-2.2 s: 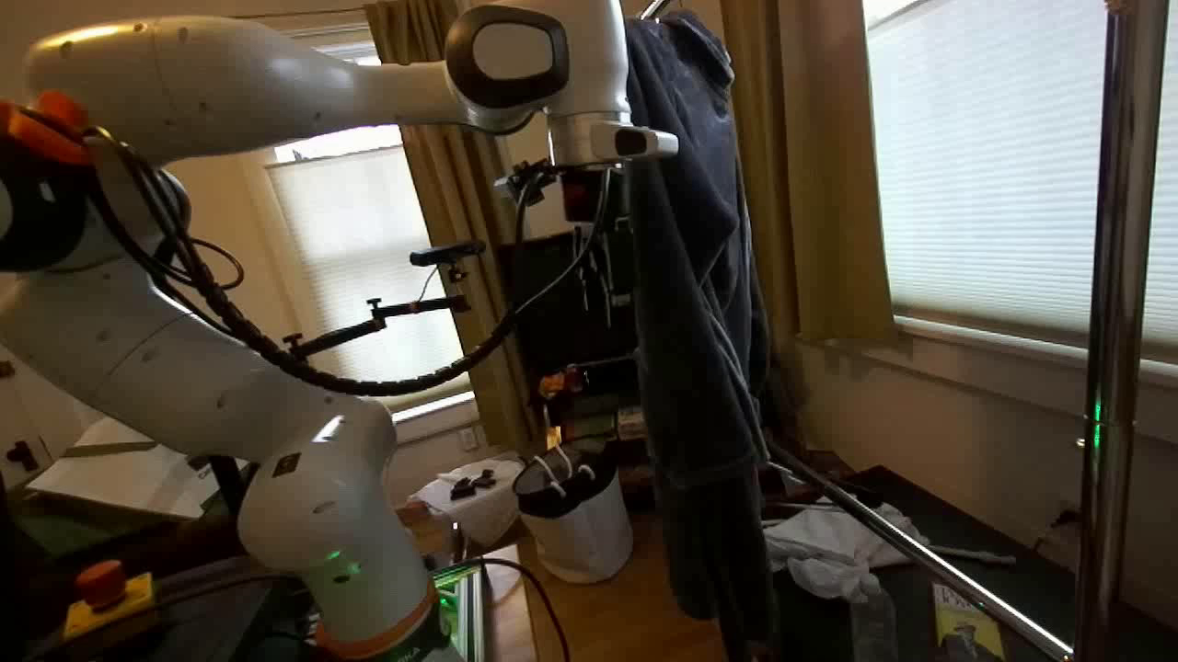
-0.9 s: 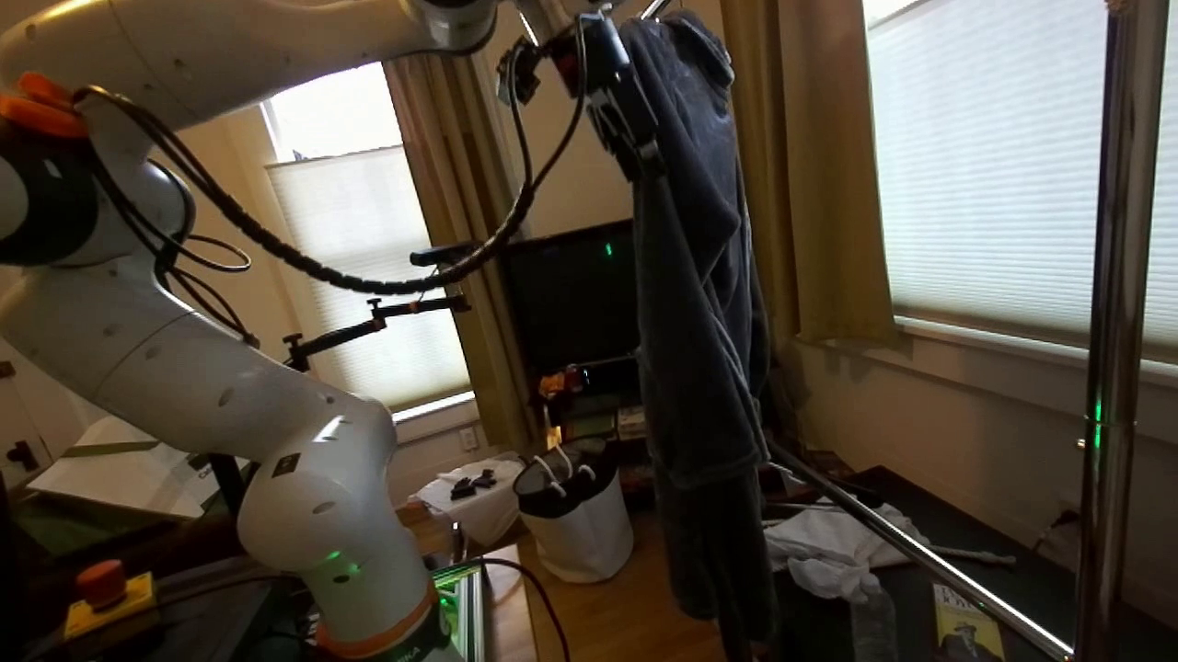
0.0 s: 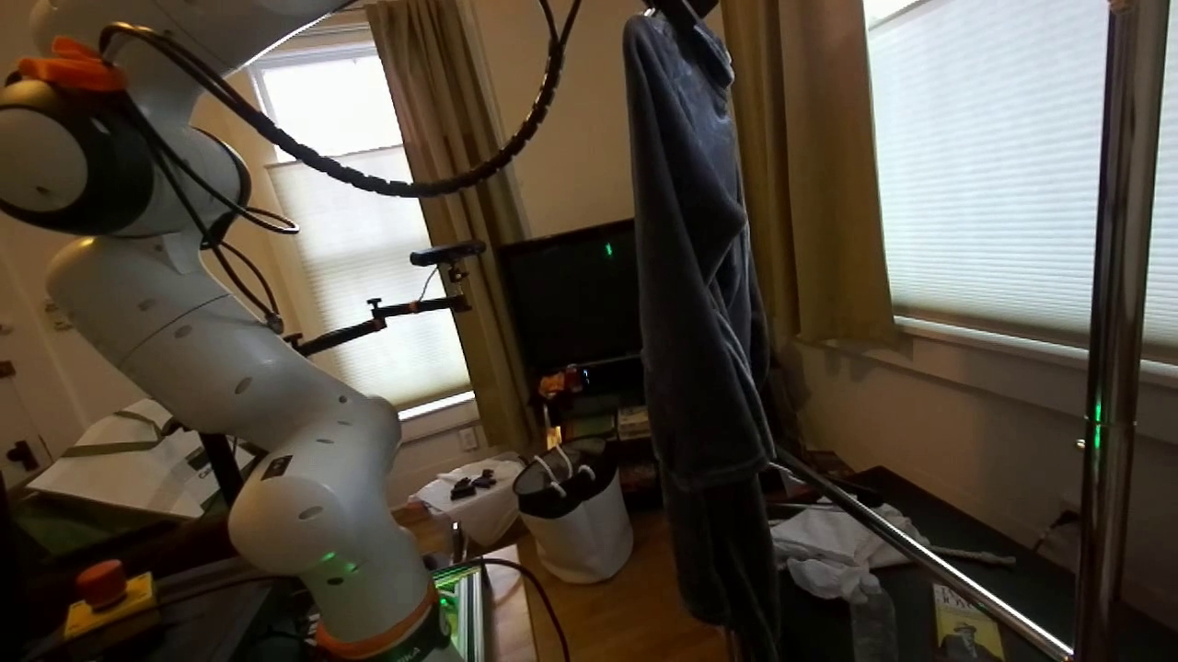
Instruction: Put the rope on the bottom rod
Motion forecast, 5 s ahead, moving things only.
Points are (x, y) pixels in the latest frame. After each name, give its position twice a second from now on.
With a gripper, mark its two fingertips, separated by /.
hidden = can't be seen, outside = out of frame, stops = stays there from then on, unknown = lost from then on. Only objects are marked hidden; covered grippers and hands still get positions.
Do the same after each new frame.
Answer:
gripper: (714, 7)/(693, 28) outside outside outside outside outside outside outside outside outside outside

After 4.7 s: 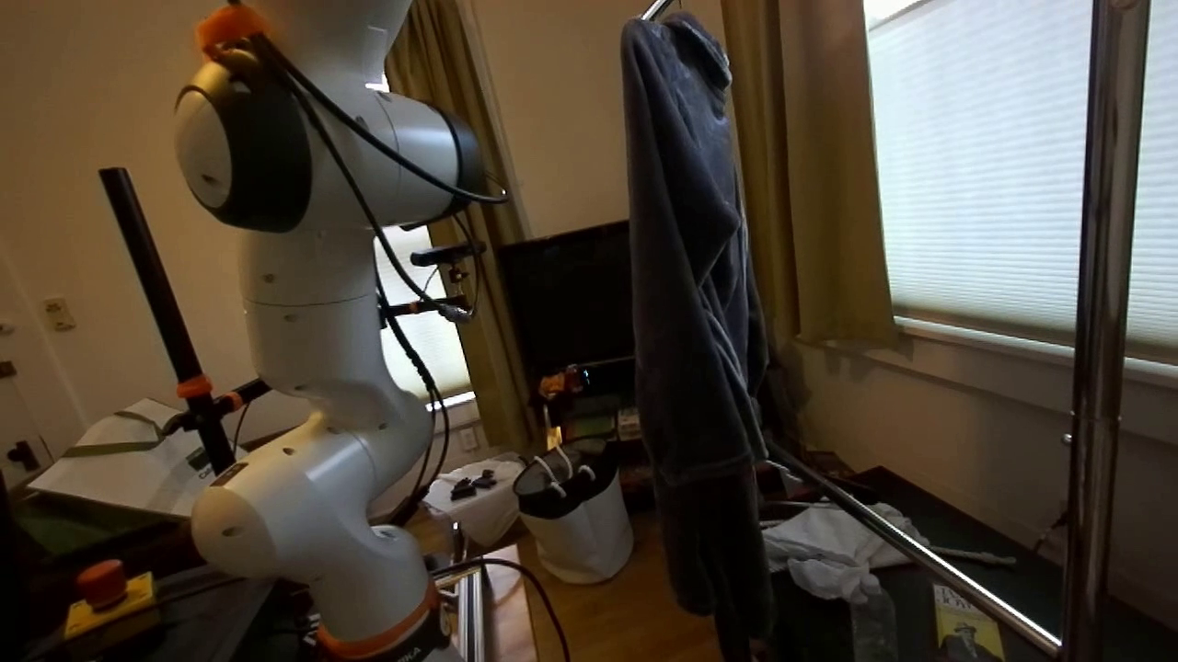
white twisted rope: hidden (1044, 7) (1069, 6) (1079, 5) (1075, 5) (1064, 5) hidden hidden (735, 41) (779, 58) (823, 74)

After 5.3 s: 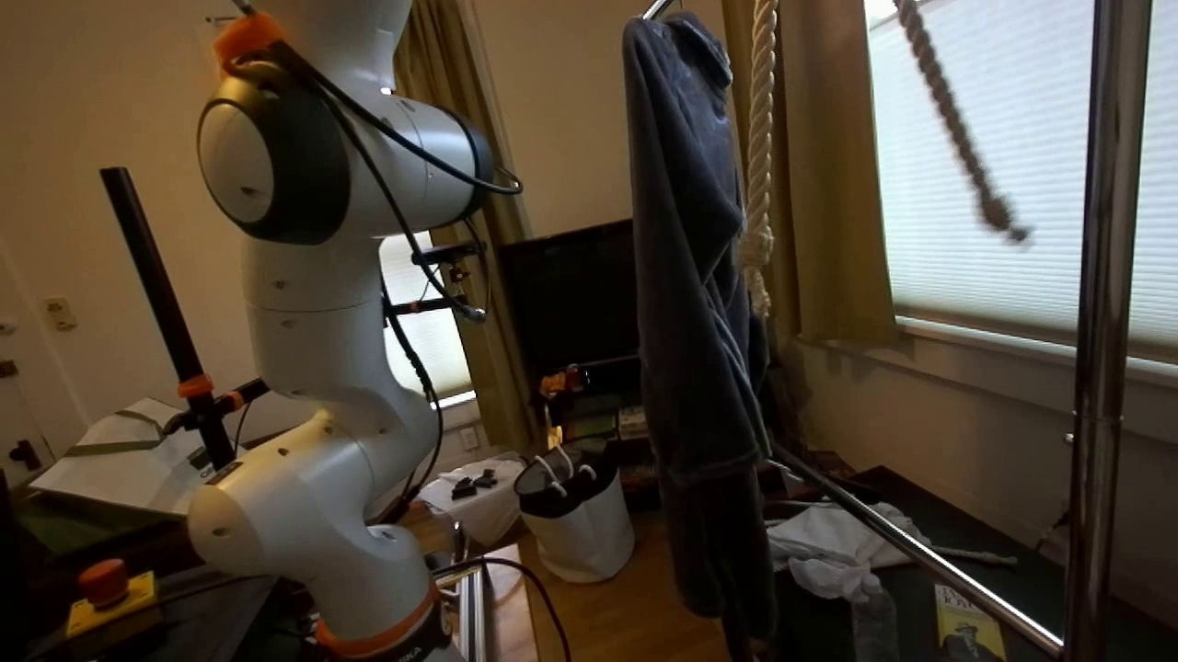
white twisted rope: (847, 83) (849, 97) (852, 110) (849, 135) (832, 180) (821, 218) (833, 221) (855, 220) (1008, 157) (1001, 161) (1002, 179)
gripper: outside outside (825, 18)/(818, 22) outside (884, 58)/(878, 61) (843, 116)/(835, 118) (845, 119)/(834, 122) (859, 110)/(848, 113) outside (958, 46)/(944, 52) (956, 59)/(943, 64)

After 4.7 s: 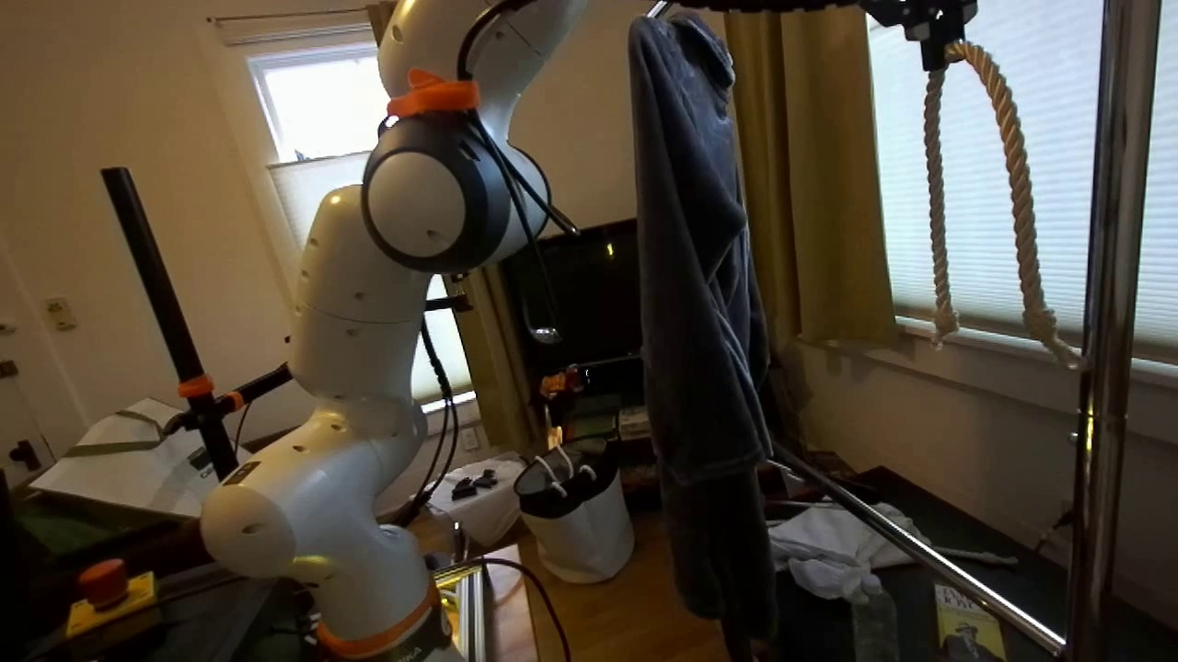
white twisted rope: (990, 175) (1010, 183) (1064, 221) (1036, 202) (1009, 184) (958, 187) (907, 189) (855, 197) (797, 225) (753, 257) (764, 303)
gripper: (955, 62)/(941, 67) (964, 62)/(952, 68) (1024, 97)/(1015, 101) (1024, 77)/(1009, 83) (994, 32)/(978, 40) outside outside/(955, 2) (872, 62)/(862, 67) (779, 155)/(774, 154) (781, 156)/(777, 155) (794, 201)/(789, 199)

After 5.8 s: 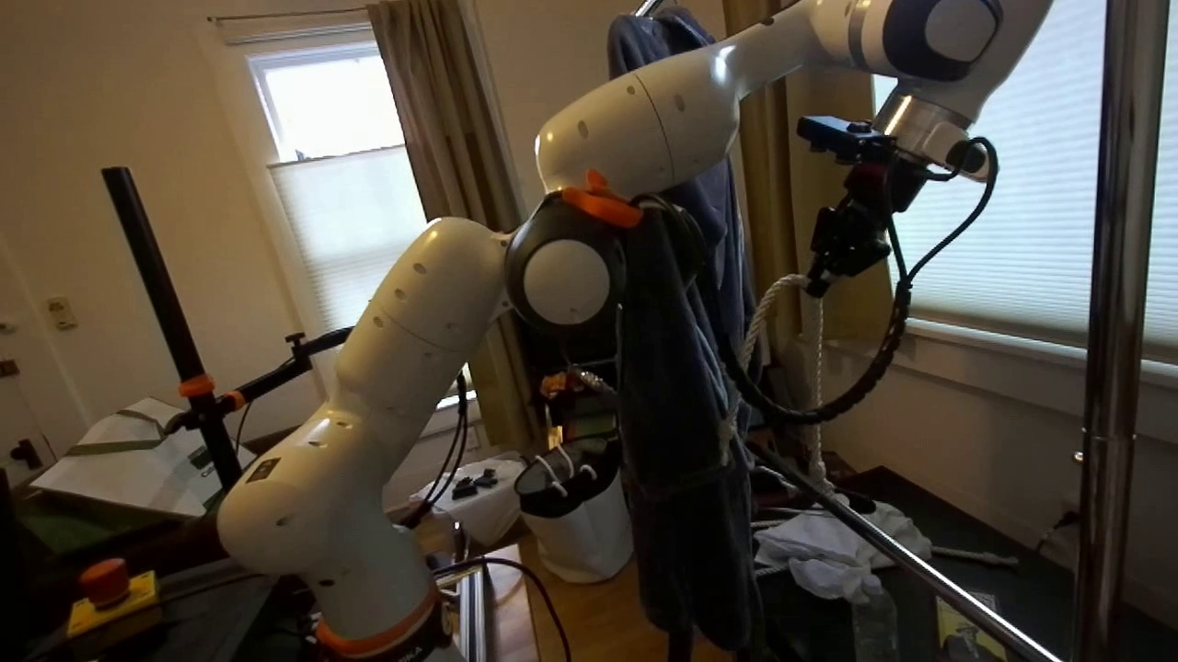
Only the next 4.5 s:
white twisted rope: (780, 377) (831, 400) (871, 417) (909, 433) (874, 556) hidden hidden hidden hidden hidden
gripper: (811, 297)/(808, 294) (848, 312)/(844, 309) (921, 325)/(914, 323) (923, 332)/(916, 331) (950, 350)/(912, 339) (988, 342)/(906, 334) (995, 337)/(906, 332) (961, 318)/(878, 317) stops

